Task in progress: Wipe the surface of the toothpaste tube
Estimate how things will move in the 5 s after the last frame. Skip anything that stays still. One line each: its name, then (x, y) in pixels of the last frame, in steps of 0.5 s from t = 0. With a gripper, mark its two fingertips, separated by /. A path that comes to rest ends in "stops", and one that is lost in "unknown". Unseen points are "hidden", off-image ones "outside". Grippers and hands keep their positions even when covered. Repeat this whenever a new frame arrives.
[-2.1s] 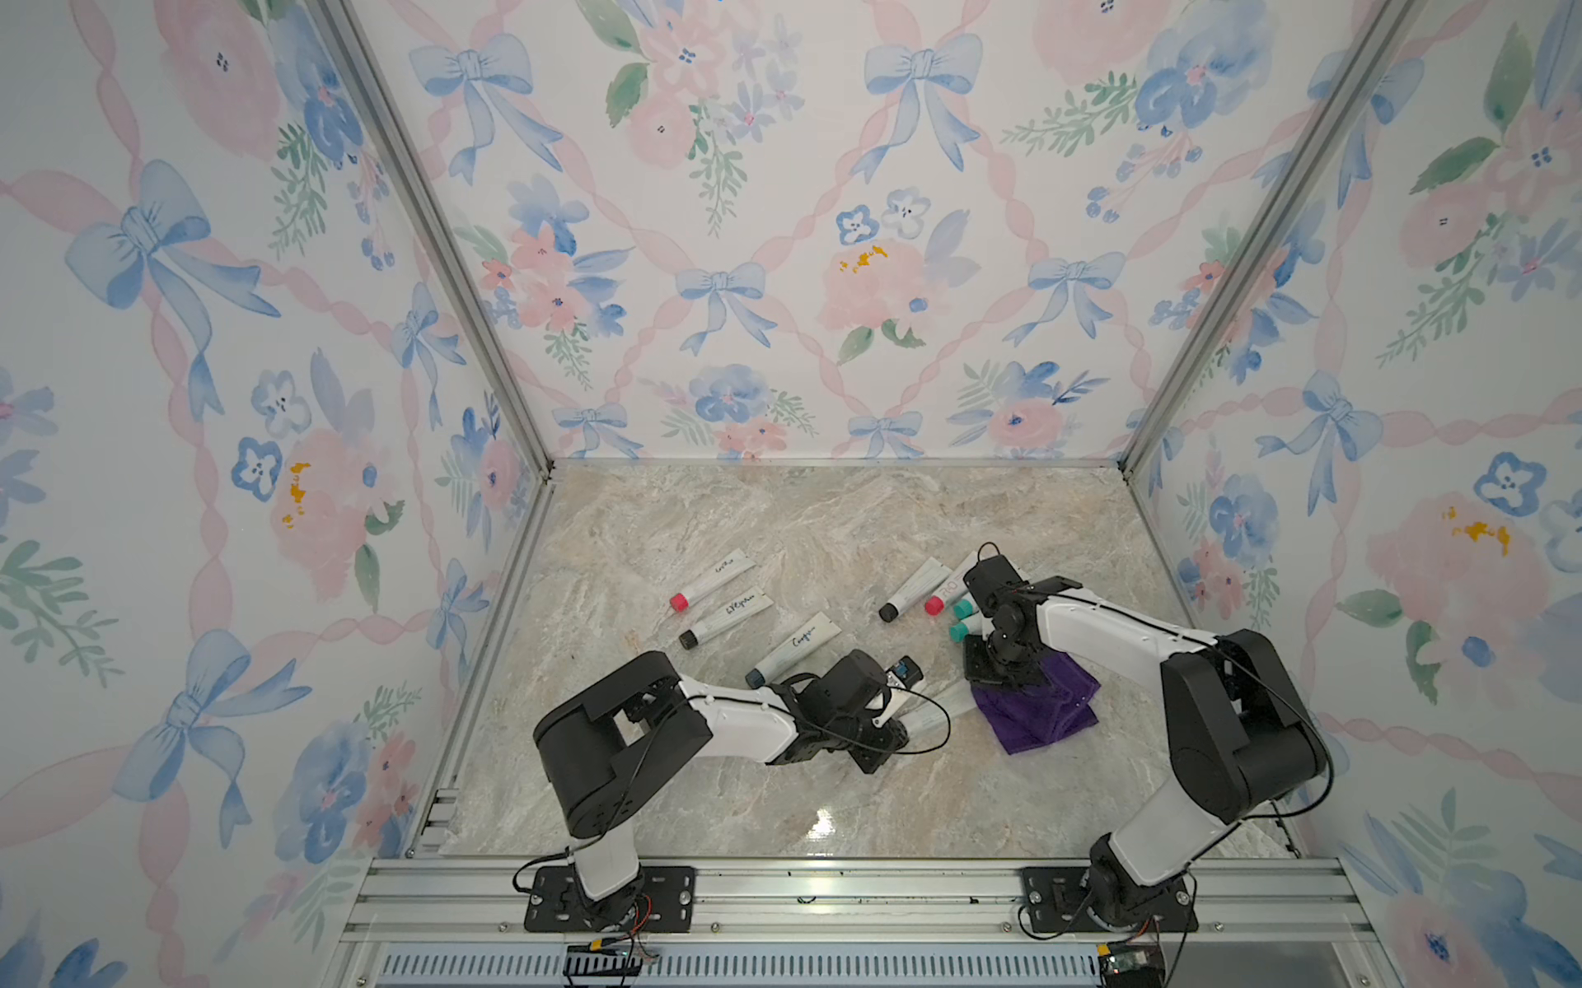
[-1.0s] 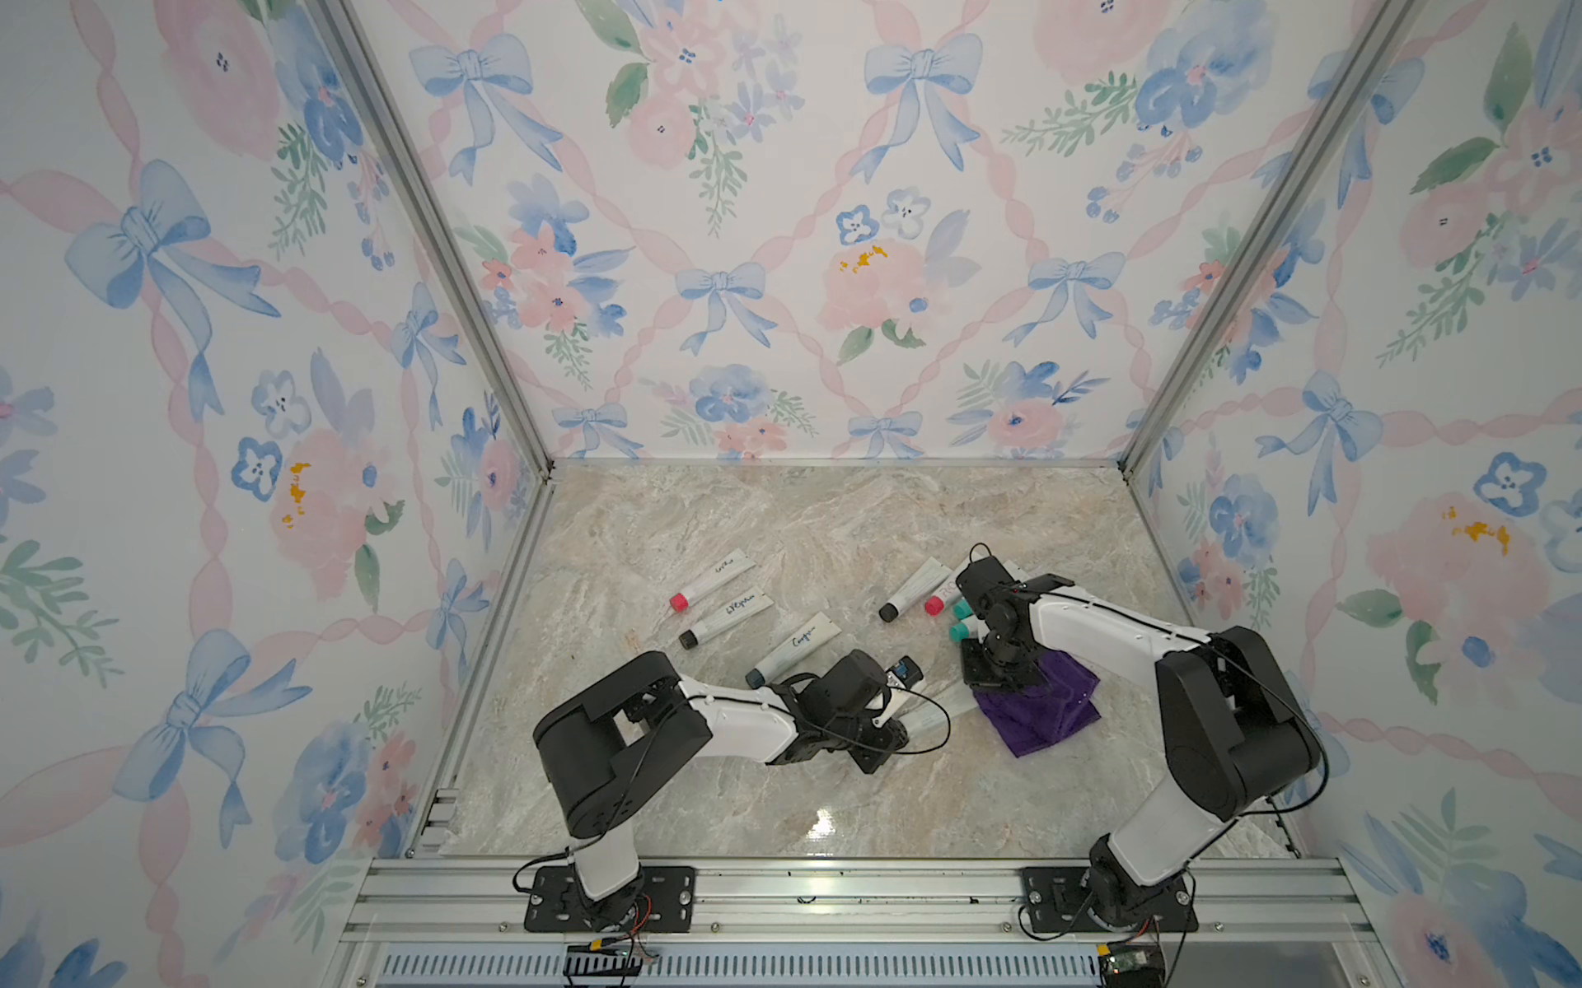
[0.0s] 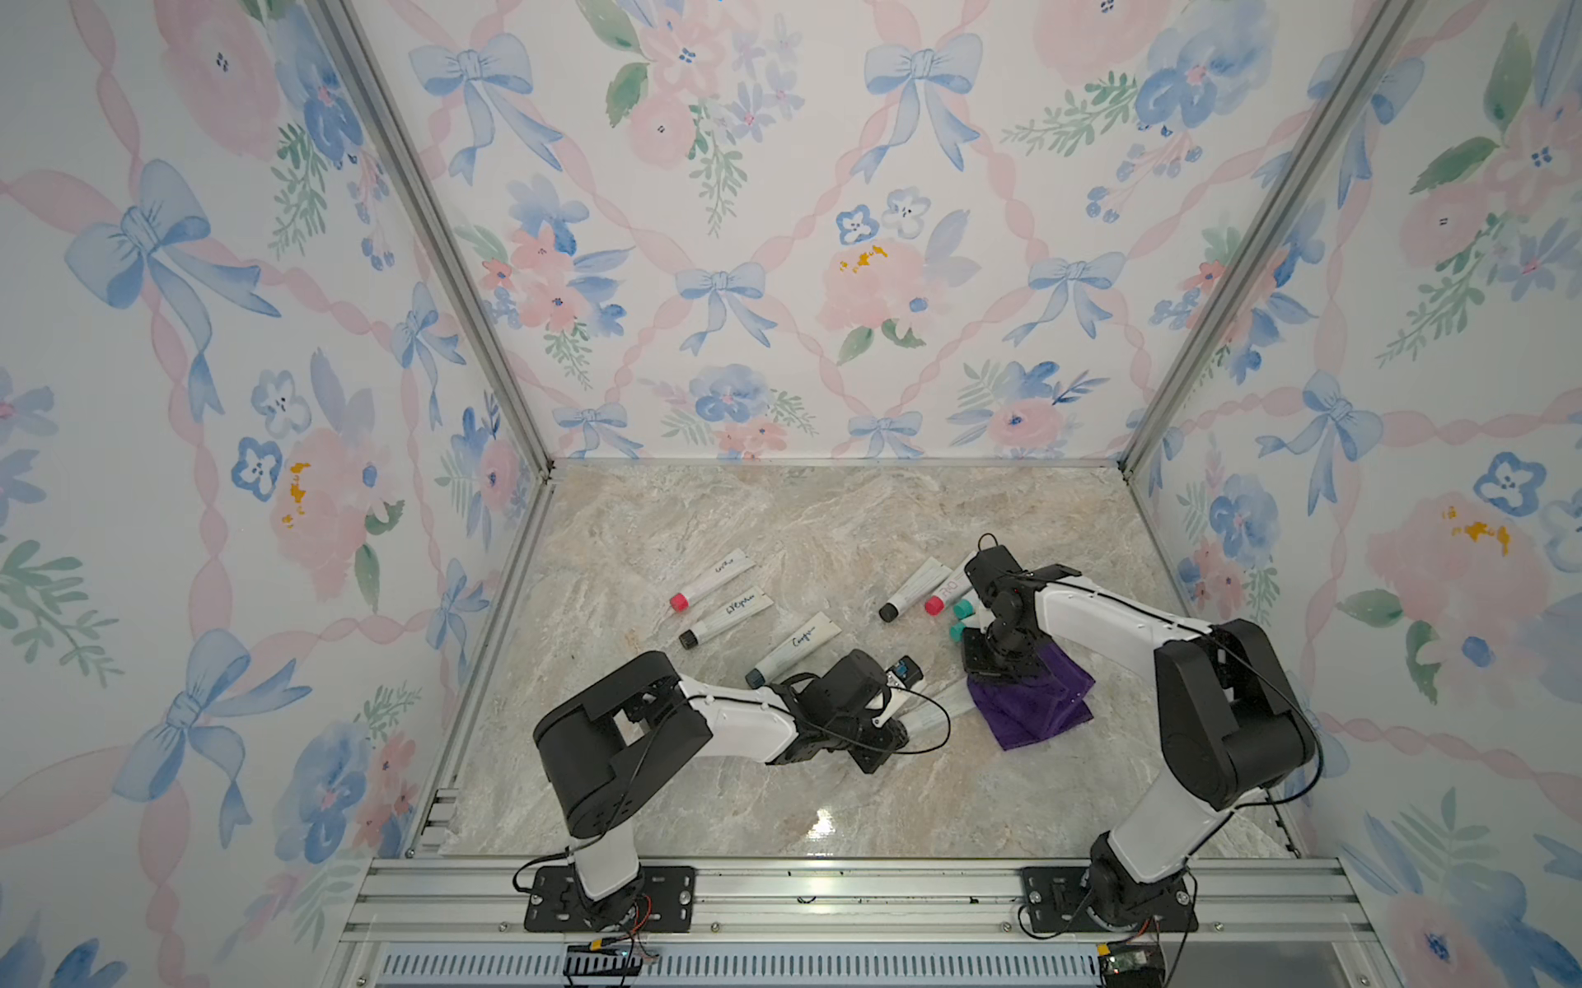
purple cloth: (1031, 694) (1011, 707) (1014, 707) (1006, 709) (999, 710) (998, 711) (1004, 705) (1021, 704) (1048, 708) (1068, 713) (1057, 721)
white toothpaste tube with dark cap: (932, 714) (932, 714) (932, 714) (932, 714) (932, 714) (932, 714) (932, 714) (932, 714) (940, 704) (954, 687) (984, 655)
robot's left gripper: (895, 732)/(904, 743) (894, 732)/(904, 743) (894, 731)/(904, 742) (894, 731)/(903, 742) (894, 731)/(903, 742) (894, 731)/(903, 742) (894, 731)/(903, 742) (893, 730)/(903, 741) (893, 730)/(903, 741) (917, 706)/(927, 717) (964, 670)/(974, 679)
robot's right gripper: (975, 679)/(986, 680) (939, 701)/(949, 702) (970, 685)/(980, 685) (944, 694)/(954, 694) (952, 687)/(963, 688) (943, 691)/(954, 691) (945, 689)/(956, 690) (971, 688)/(982, 688) (955, 692)/(965, 693) (1024, 679)/(1036, 682) (1009, 689)/(1020, 692)

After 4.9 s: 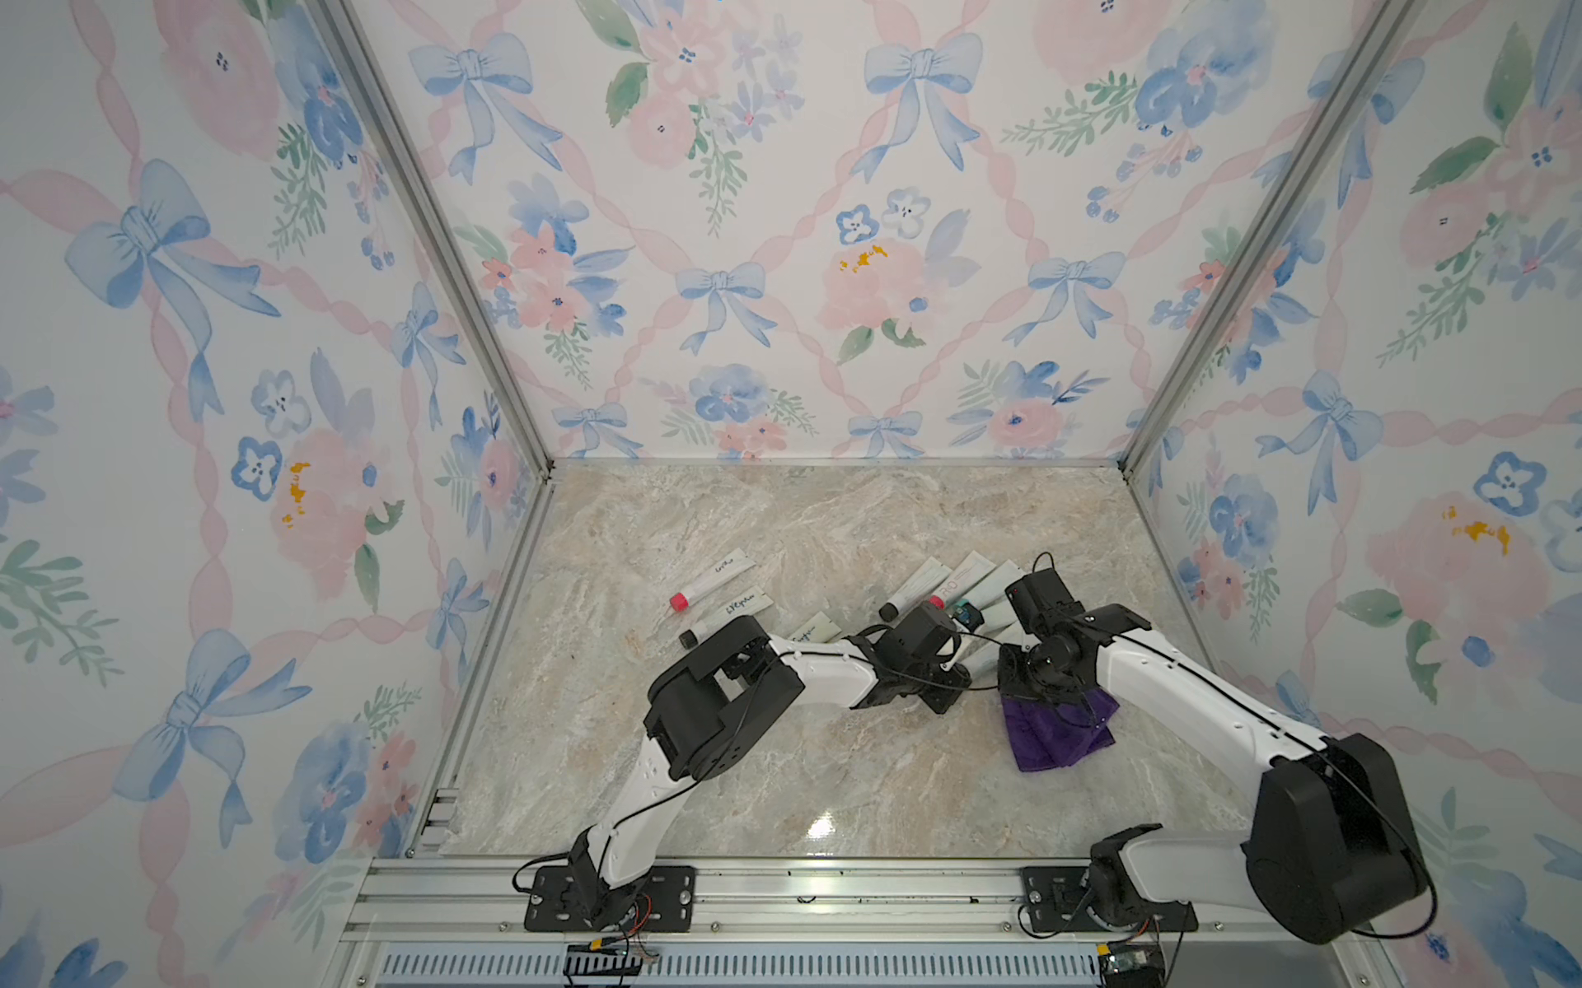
purple cloth: (1058, 721) (1054, 722) (1050, 724) (1048, 724) (1046, 724) (1046, 724) (1046, 724) (1041, 719) (1041, 719) (1041, 723) (1020, 736)
white toothpaste tube with dark cap: (981, 659) (990, 643) (991, 632) stops
white toothpaste tube with blue-gray cap: (794, 650) (794, 650) (794, 650) hidden (794, 650) (794, 650) (802, 664) (859, 719) (906, 743) (928, 753) (925, 751)
robot's left gripper: (957, 675)/(967, 685) (967, 655)/(978, 663) (935, 657)/(961, 677) (836, 657)/(876, 677) (756, 652)/(800, 658) (760, 668)/(788, 672) (777, 682)/(792, 685) (831, 741)/(845, 750) (889, 768)/(904, 788) stops
robot's right gripper: (1010, 689)/(1022, 691) (1008, 690)/(1020, 692) (1003, 691)/(1015, 693) (1000, 692)/(1012, 694) (997, 692)/(1008, 693) (997, 692)/(1008, 693) (996, 692)/(1008, 693) (993, 689)/(1005, 690) (992, 684)/(1003, 686) (995, 692)/(1006, 694) (970, 707)/(981, 708)

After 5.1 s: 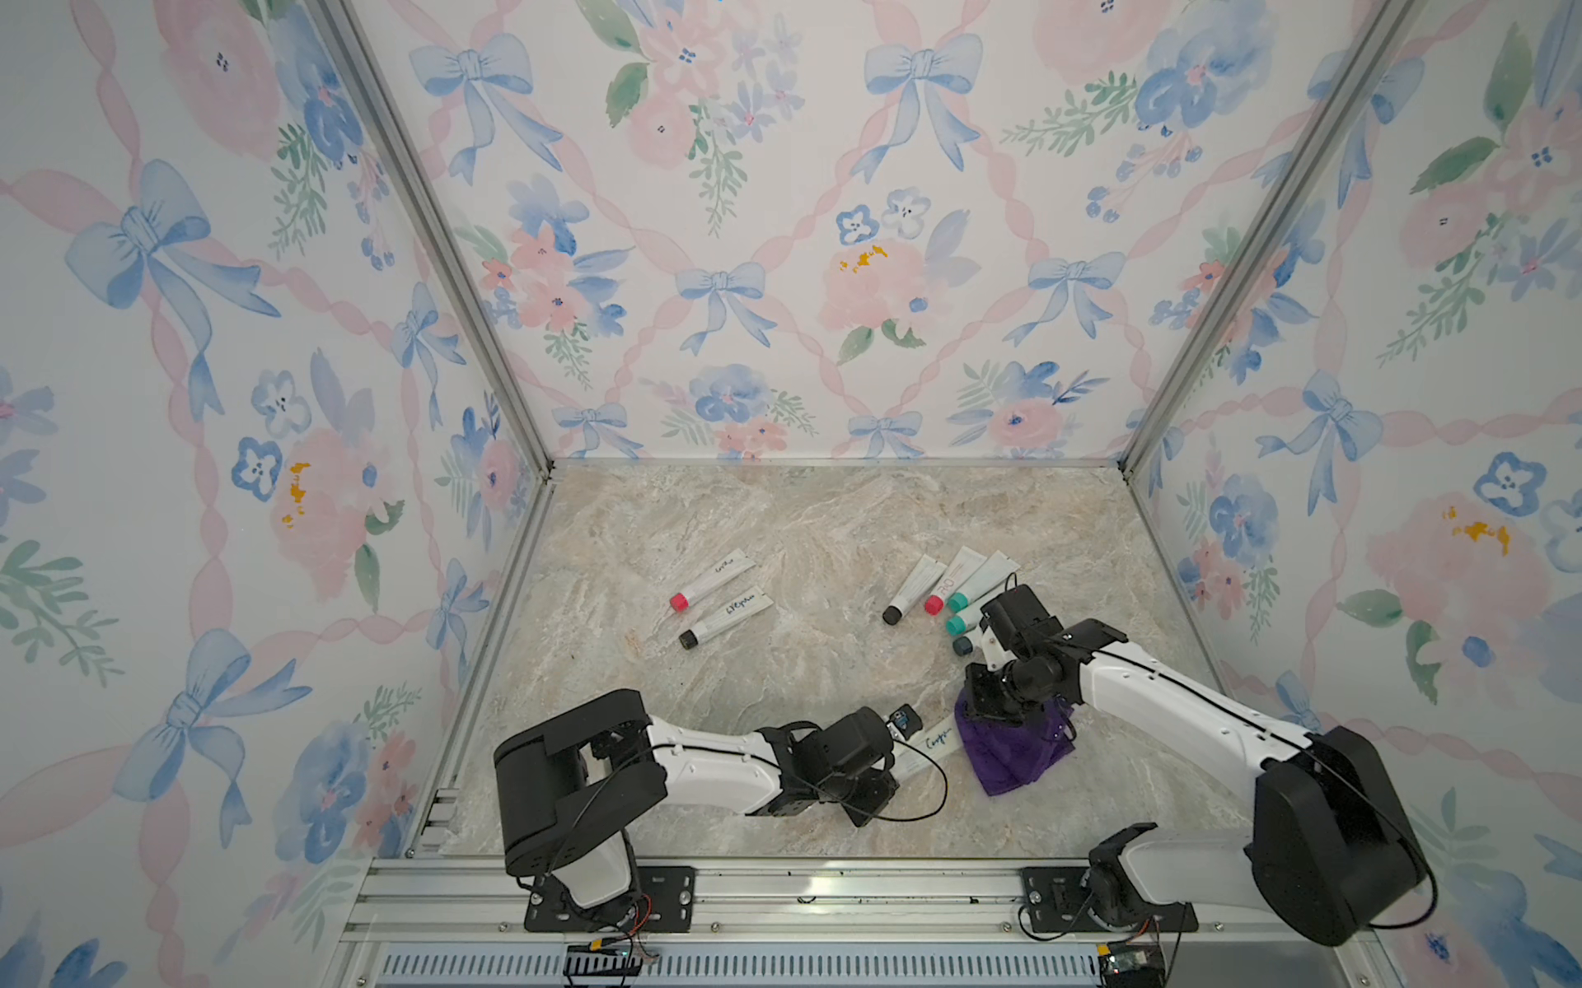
robot's right gripper: (962, 713)/(973, 714) (938, 724)/(949, 725) (957, 713)/(968, 714) (931, 722)/(942, 722) (951, 710)/(962, 711) (918, 720)/(929, 720) (947, 707)/(958, 708) (929, 723)/(940, 723) (938, 715)/(949, 715) (946, 713)/(957, 713) (922, 729)/(933, 729)

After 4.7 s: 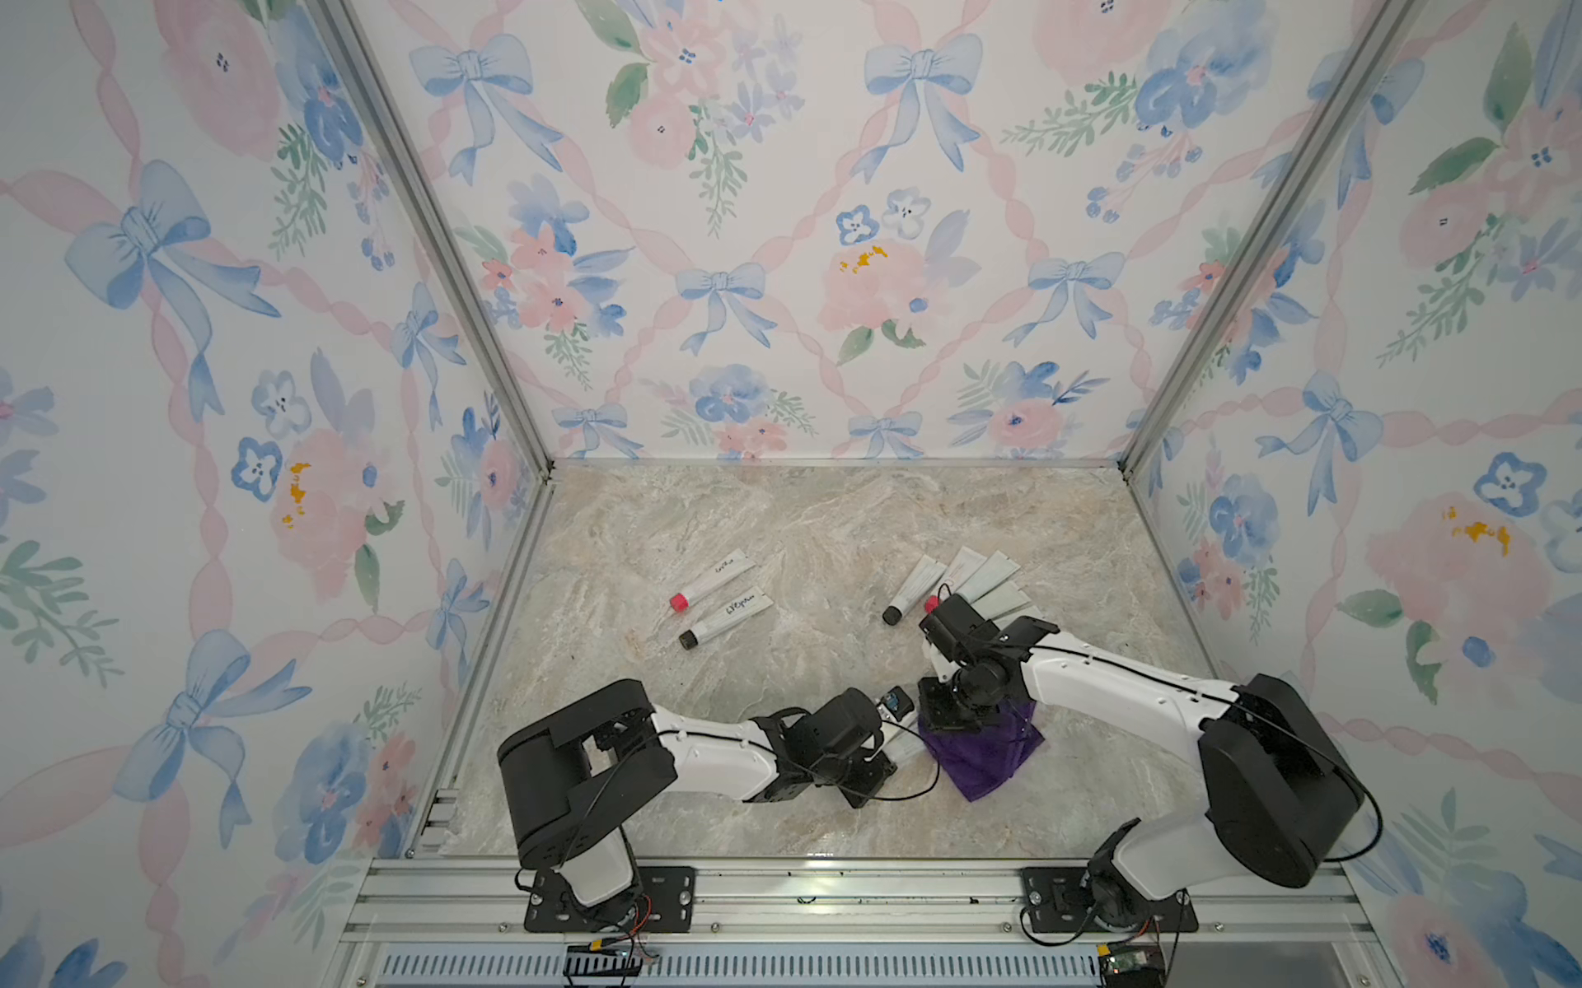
purple cloth: (981, 746) (996, 729) (997, 730) (988, 731) (1015, 717) (984, 731) (1013, 716) (976, 736) (998, 720) (985, 726) (997, 717)
robot's right gripper: (925, 728)/(935, 728) (934, 718)/(945, 717) (950, 712)/(961, 711) (930, 715)/(940, 716) (963, 700)/(974, 701) (927, 713)/(938, 713) (959, 701)/(970, 701) (919, 720)/(929, 720) (950, 700)/(960, 700) (920, 715)/(930, 714) (943, 701)/(954, 701)

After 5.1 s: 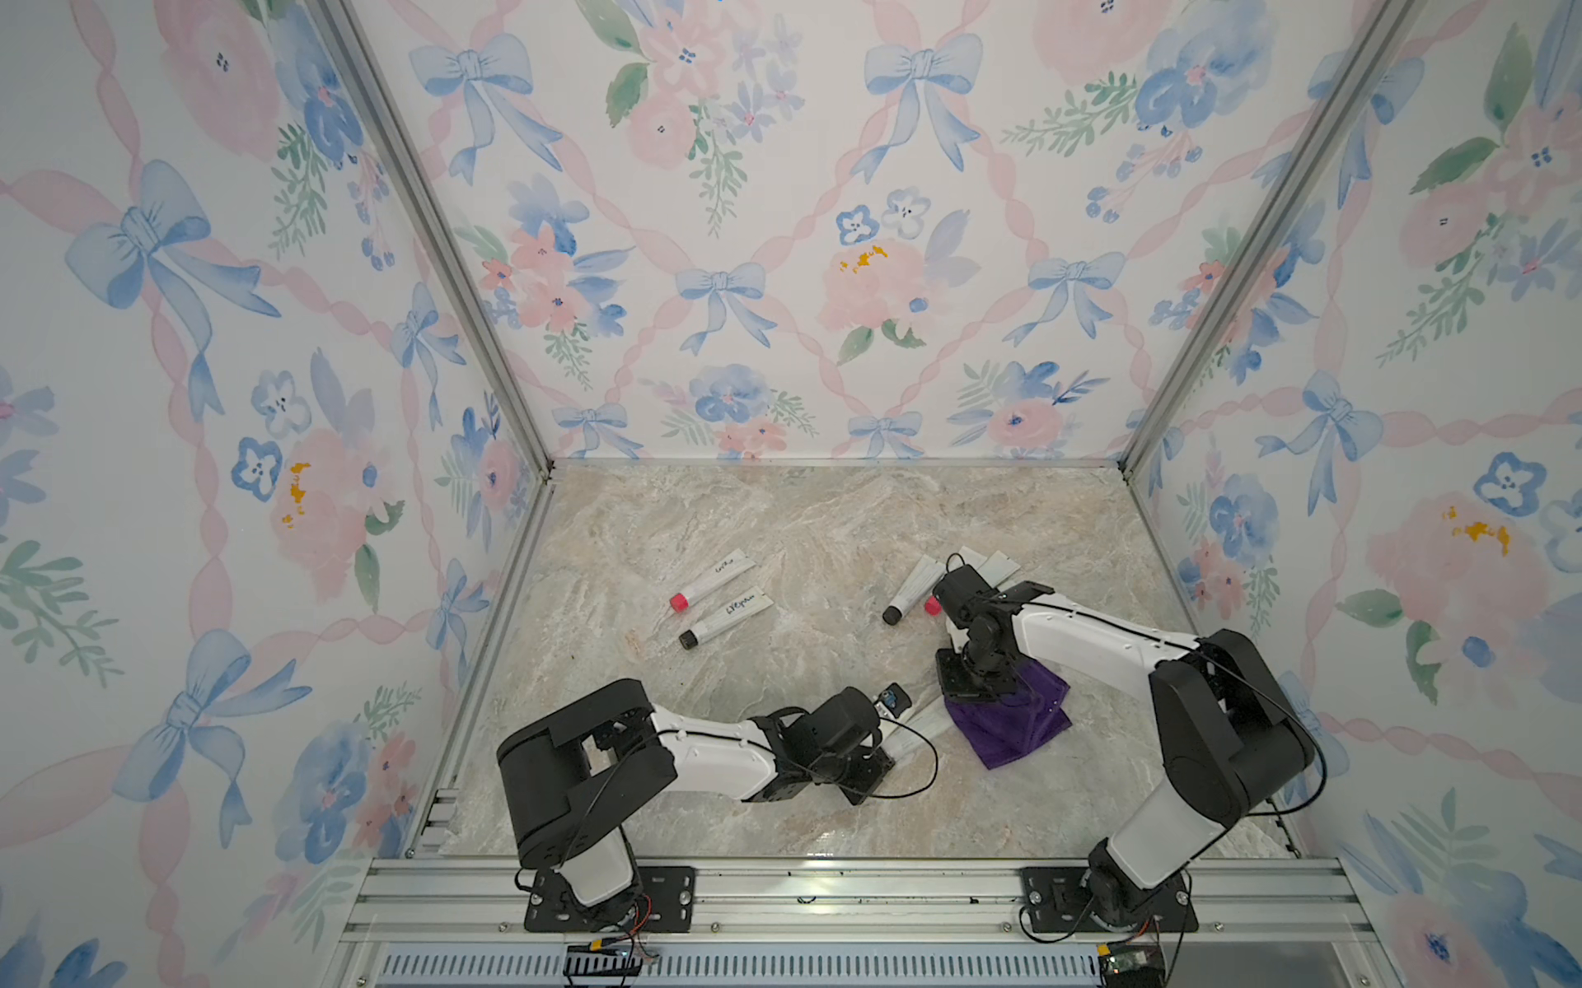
purple cloth: (1006, 711) (979, 734) (999, 719) (984, 731) (1003, 726) (1001, 726) (988, 729) (1000, 719) (998, 720) (1001, 723) (1029, 731)
white toothpaste tube with blue-gray cap: (915, 734) (915, 734) (915, 734) (915, 734) (915, 734) (915, 734) (915, 734) (915, 734) (906, 730) (885, 719) (848, 677)
robot's left gripper: (880, 753)/(890, 765) (880, 753)/(890, 765) (880, 751)/(890, 764) (879, 752)/(889, 765) (879, 752)/(889, 764) (879, 752)/(889, 765) (879, 752)/(889, 764) (880, 751)/(889, 764) (879, 752)/(889, 764) (856, 741)/(867, 753) (812, 710)/(825, 717)
robot's right gripper: (952, 699)/(963, 699) (923, 717)/(933, 717) (947, 703)/(957, 703) (937, 710)/(947, 709) (945, 711)/(955, 710) (953, 708)/(964, 707) (924, 720)/(935, 719) (952, 704)/(962, 702) (918, 721)/(928, 721) (950, 701)/(961, 701) (978, 710)/(989, 709)

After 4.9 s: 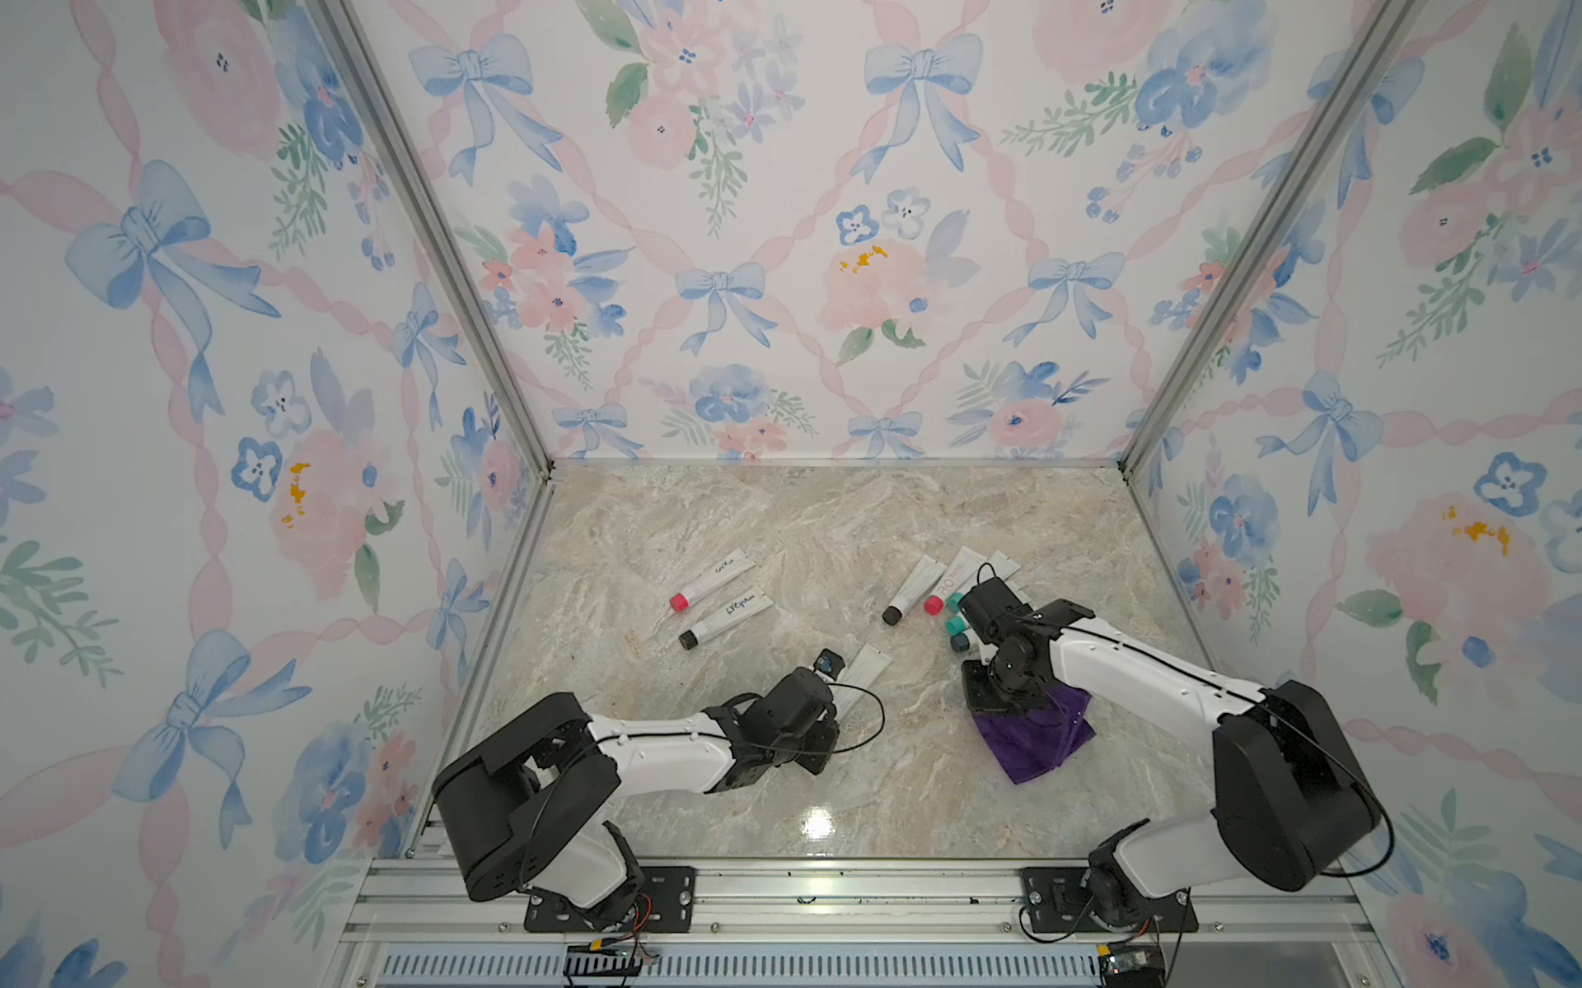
white toothpaste tube with blue-gray cap: (848, 689) (848, 627) (857, 598) stops
white toothpaste tube with black cap: (727, 620) (727, 620) (727, 620) hidden hidden (725, 620) (731, 631) (753, 660) (776, 689) (845, 721) (878, 719)
robot's left gripper: (821, 721)/(834, 729) (830, 654)/(843, 660) (863, 614)/(881, 623) (771, 583)/(812, 589) (688, 605)/(732, 596) (689, 630)/(733, 620) (708, 633)/(736, 627) (727, 648)/(740, 647) (771, 705)/(783, 707) (831, 740)/(844, 748) (855, 729)/(885, 752)

